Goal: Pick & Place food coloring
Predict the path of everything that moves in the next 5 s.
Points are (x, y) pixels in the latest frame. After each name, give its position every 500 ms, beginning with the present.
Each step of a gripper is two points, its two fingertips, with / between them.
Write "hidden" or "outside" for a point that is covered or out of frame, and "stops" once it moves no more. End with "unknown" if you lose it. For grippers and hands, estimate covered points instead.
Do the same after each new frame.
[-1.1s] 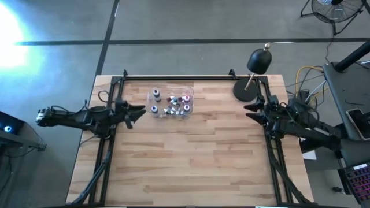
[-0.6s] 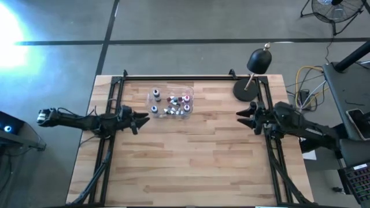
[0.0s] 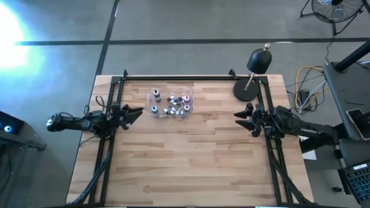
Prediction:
robot's left gripper: (141, 109)/(141, 111) (139, 101)/(140, 102) (139, 101)/(140, 103) (139, 101)/(140, 103) (145, 119)/(144, 124) (145, 116)/(145, 121) stops
robot's right gripper: (235, 121)/(234, 115) (235, 122)/(233, 117) (235, 122)/(233, 117) (235, 122)/(233, 117) (235, 122)/(233, 117) (235, 122)/(233, 117) (235, 122)/(233, 117) (235, 122)/(233, 117) (236, 130)/(234, 122) stops

